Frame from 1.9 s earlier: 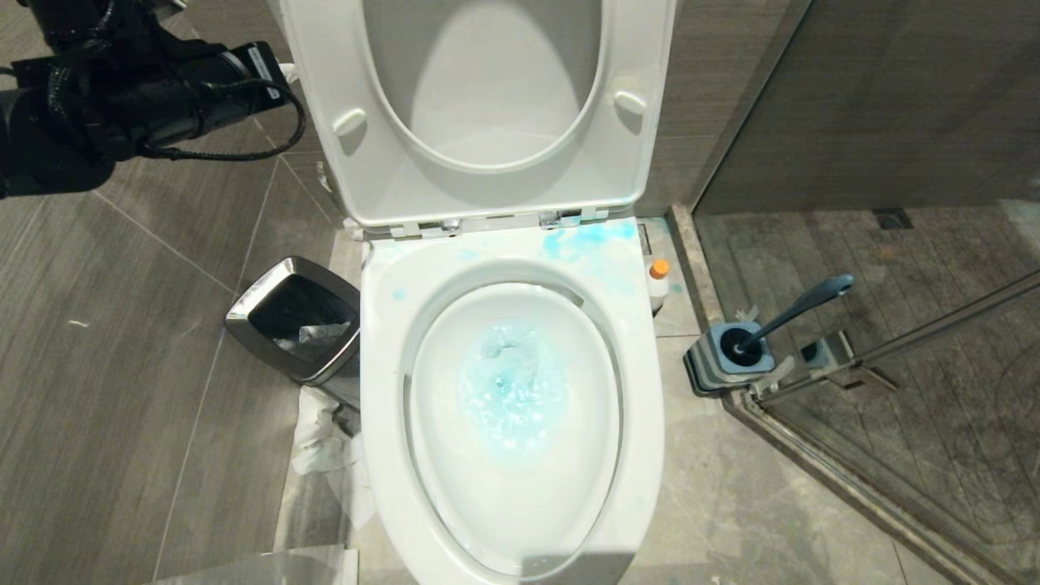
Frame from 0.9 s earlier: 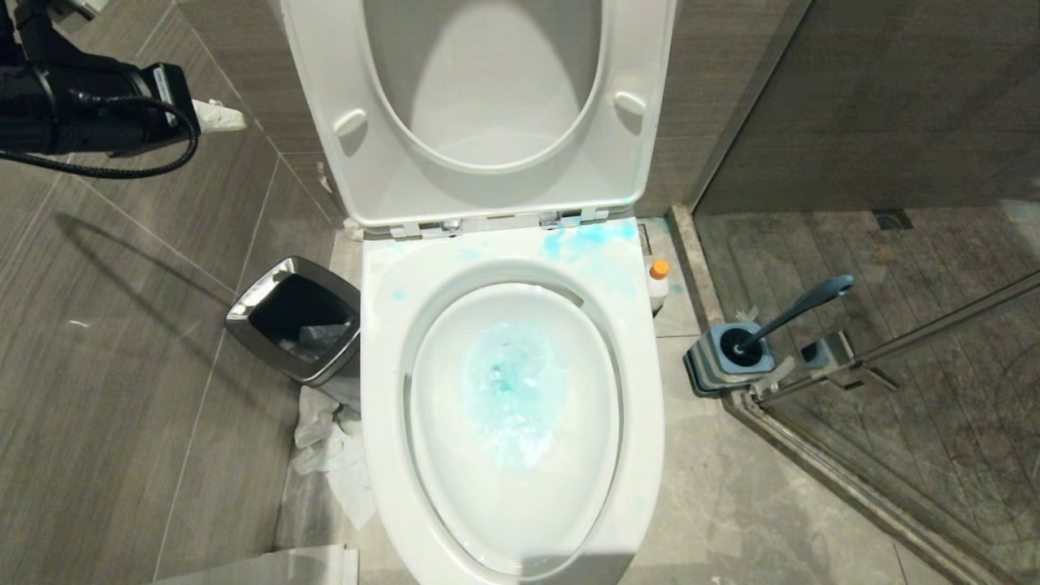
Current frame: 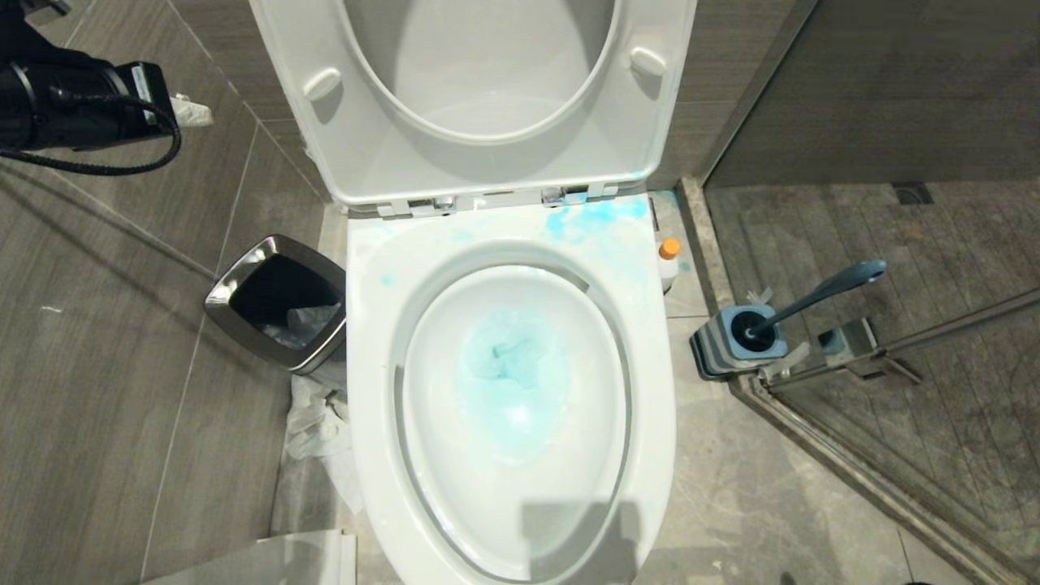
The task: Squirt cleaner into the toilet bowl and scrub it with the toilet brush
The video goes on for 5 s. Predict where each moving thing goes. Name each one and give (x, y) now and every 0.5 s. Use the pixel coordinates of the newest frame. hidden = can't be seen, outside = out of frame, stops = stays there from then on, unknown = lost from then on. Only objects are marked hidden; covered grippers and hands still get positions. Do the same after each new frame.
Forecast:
robot's left gripper: (196, 107) outside outside outside outside outside outside outside outside outside outside

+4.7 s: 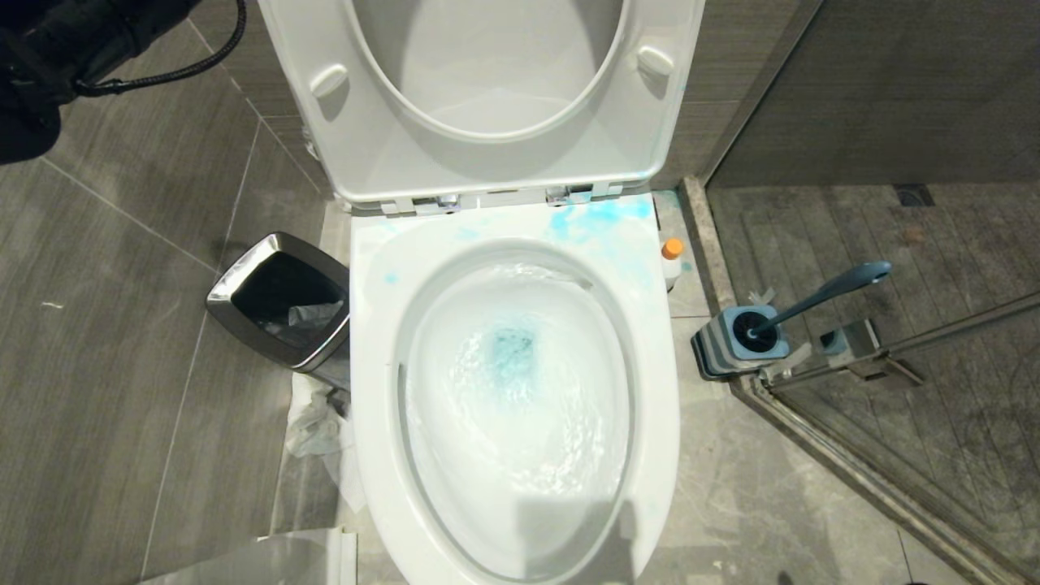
white toilet lid: (486, 91) (484, 91) (481, 91) (479, 91) (479, 91) (479, 91) (479, 91) (479, 91) (479, 91) (488, 142) (504, 227)
white toilet seat: (486, 96) (484, 96) (481, 96) (479, 96) (479, 96) (479, 96) (479, 96) (479, 96) (479, 97) (489, 184) (505, 329)
robot's left gripper: outside outside outside outside outside outside outside outside outside (220, 139) (46, 240)

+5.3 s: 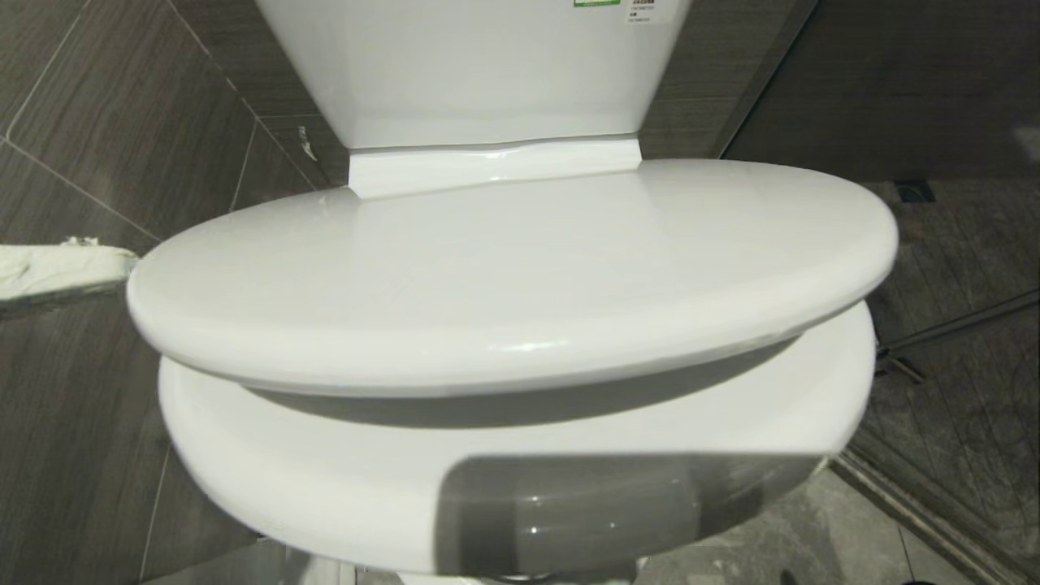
white toilet lid: (512, 273) (512, 272) (513, 273) (515, 282) (515, 292) (521, 393) stops
white toilet seat: (514, 406) (514, 375) (515, 347) (517, 350) (517, 362) (521, 411) hidden hidden hidden hidden hidden
robot's left gripper: (46, 279) (109, 297) (141, 298) (175, 280) (380, 219) (444, 380) (466, 415) (455, 362) (302, 173) outside outside

